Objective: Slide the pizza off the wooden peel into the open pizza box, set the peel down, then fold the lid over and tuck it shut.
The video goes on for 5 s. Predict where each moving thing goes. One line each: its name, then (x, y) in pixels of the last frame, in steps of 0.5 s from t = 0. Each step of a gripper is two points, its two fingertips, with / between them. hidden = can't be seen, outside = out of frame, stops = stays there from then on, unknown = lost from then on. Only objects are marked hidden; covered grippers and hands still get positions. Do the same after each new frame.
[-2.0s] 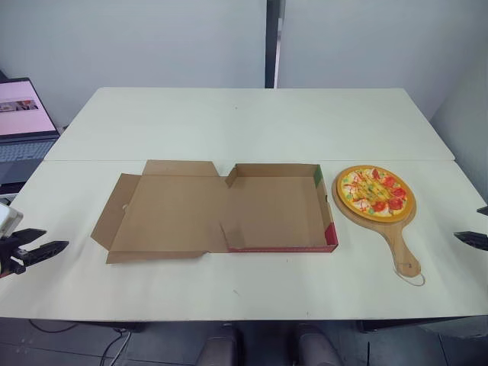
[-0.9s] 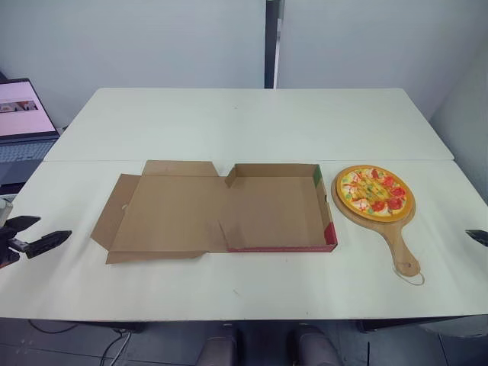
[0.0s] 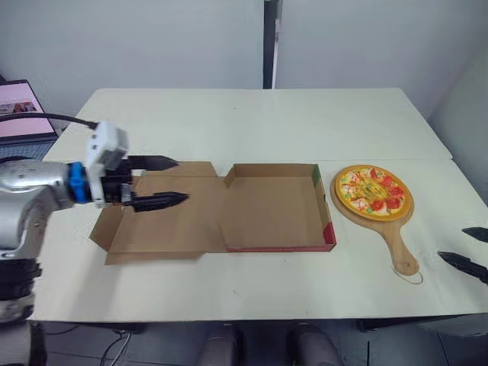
pizza: (374, 193) (374, 193) (374, 193) (374, 193) (372, 190) (377, 174) (385, 154) (325, 149) (295, 172) (285, 185) (272, 210)
wooden pizza peel: (380, 209) (380, 209) (380, 209) (380, 209) (377, 207) (383, 191) (392, 170) (335, 159) (307, 176) (309, 165) (319, 153)
left gripper: (180, 163)/(190, 196) (254, 158)/(254, 197) (256, 167)/(255, 207) (259, 175)/(256, 216) (260, 176)/(257, 218) (254, 170)/(252, 210) (244, 161)/(244, 200) (220, 168)/(222, 205) (196, 188)/(199, 224) (198, 187)/(201, 224) (200, 187)/(203, 224)
right gripper: (461, 230)/(438, 252) (448, 236)/(420, 257) (424, 234)/(402, 250) (401, 232)/(383, 243) (390, 229)/(381, 235) (398, 216)/(392, 220) (413, 198)/(407, 202) (374, 180)/(364, 191) (350, 186)/(343, 199) (349, 175)/(345, 190) (360, 159)/(355, 172)

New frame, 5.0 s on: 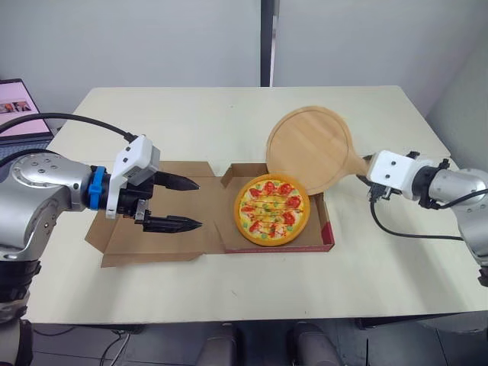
wooden pizza peel: (319, 153) (370, 131) (400, 181) (406, 204) stops
cardboard pizza box: (217, 210) (217, 210) (217, 210) (217, 210) (217, 210) (217, 210) (217, 210) (217, 210) (217, 210) (216, 209) (215, 197)
left gripper: (200, 187)/(203, 224) (215, 178)/(217, 217) (255, 148)/(257, 191) (265, 143)/(267, 186) (246, 144)/(255, 183) (164, 169)/(188, 191) (149, 255)/(145, 268) (162, 237)/(157, 255) (159, 240)/(156, 252) (154, 244)/(153, 250) (156, 234)/(157, 239)
right gripper: (360, 159)/(355, 172) (409, 150)/(402, 163) (420, 210)/(413, 216) (419, 230)/(413, 234) (465, 217)/(432, 227) (316, 161)/(307, 201) (288, 167)/(290, 208) (286, 167)/(288, 209) (286, 166)/(289, 208) (287, 165)/(290, 207) (290, 160)/(291, 201)

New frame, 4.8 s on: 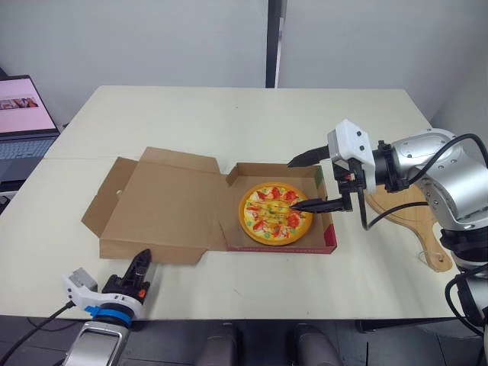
pizza: (274, 213) (278, 210) (278, 207) (277, 207) (276, 206) (272, 206) (268, 203) (269, 202) (275, 205) (280, 209) (280, 209)
cardboard pizza box: (211, 207) (220, 182) (230, 170) (234, 168) (237, 166) (239, 164) (255, 163) (279, 164) (292, 163) stops
left gripper: (149, 249)/(149, 253) (168, 213)/(168, 219) (184, 193)/(183, 197) (190, 191)/(189, 195) (194, 188)/(192, 192) (192, 179)/(192, 183) (202, 159)/(201, 163) (225, 140)/(224, 144) (238, 133)/(236, 137) stops
right gripper: (287, 165)/(290, 207) (296, 153)/(292, 191) (316, 146)/(305, 179) (320, 155)/(313, 179) (324, 163)/(319, 179) (327, 168)/(323, 181) (332, 182)/(328, 187) (333, 208)/(330, 212) (336, 212)/(333, 217) (358, 164)/(343, 178) (350, 139)/(345, 145)

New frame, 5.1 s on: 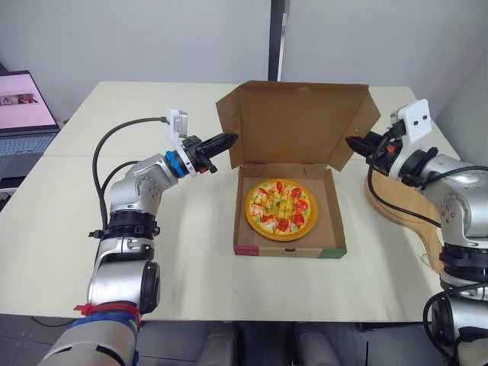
pizza: (280, 209) (280, 209) (280, 209) (287, 207) (290, 208) (290, 209) (291, 210) stops
cardboard pizza box: (295, 162) (293, 158) (293, 155) (302, 156) (304, 169) (304, 185) (303, 201) (303, 201) (305, 204) (307, 208) (307, 209)
left gripper: (238, 135)/(236, 138) (235, 131)/(234, 134) (237, 126)/(235, 129) (251, 126)/(250, 129) (253, 137)/(253, 140) (253, 150)/(252, 154) (252, 163)/(252, 167) (251, 164)/(250, 168) (251, 167)/(250, 170) (252, 171)/(251, 174) (248, 173)/(249, 178)
right gripper: (346, 137)/(345, 140) (348, 133)/(348, 136) (348, 128)/(348, 131) (358, 126)/(358, 129) (359, 140)/(359, 143) (357, 157)/(357, 161) (355, 174)/(355, 178) (354, 173)/(353, 178) (369, 182)/(347, 186) (391, 188)/(366, 201) (415, 136)/(404, 144)

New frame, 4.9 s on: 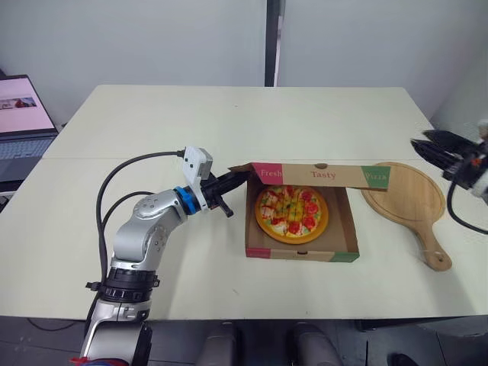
left gripper: (250, 172)/(249, 175) (241, 177)/(248, 190) (230, 178)/(242, 196) (224, 172)/(228, 177) (245, 181)/(245, 184) (245, 180)/(245, 183) (244, 179)/(244, 182) (242, 178)/(242, 181) (242, 177)/(242, 180) (246, 180)/(246, 183) (249, 179)/(249, 182)
right gripper: (422, 133)/(410, 141) (385, 151)/(379, 156) (355, 166)/(354, 169) (351, 165)/(351, 168) (353, 160)/(352, 163) (363, 171)/(362, 173) (371, 181)/(371, 184) (376, 165)/(376, 168) (375, 153)/(375, 156) (350, 155)/(350, 158) (330, 154)/(330, 158)

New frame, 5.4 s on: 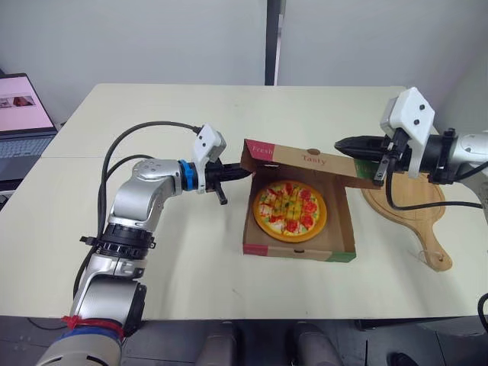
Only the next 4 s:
cardboard pizza box: (303, 200) (300, 187) (299, 182) (293, 187) (290, 198) (291, 204) (292, 207) stops
left gripper: (252, 169)/(252, 172) (252, 158)/(252, 161) (258, 150)/(257, 153) (248, 161)/(248, 164) (230, 169)/(230, 172) (240, 176)/(240, 179) (259, 183)/(258, 186) (266, 187)/(266, 190) (267, 189)/(266, 192)
right gripper: (335, 144)/(335, 147) (334, 124)/(334, 127) (332, 113)/(332, 116) (327, 126)/(326, 129) (322, 145)/(321, 149) (323, 156)/(323, 159) (326, 164)/(326, 167) (332, 183)/(332, 186) (340, 208)/(339, 212)

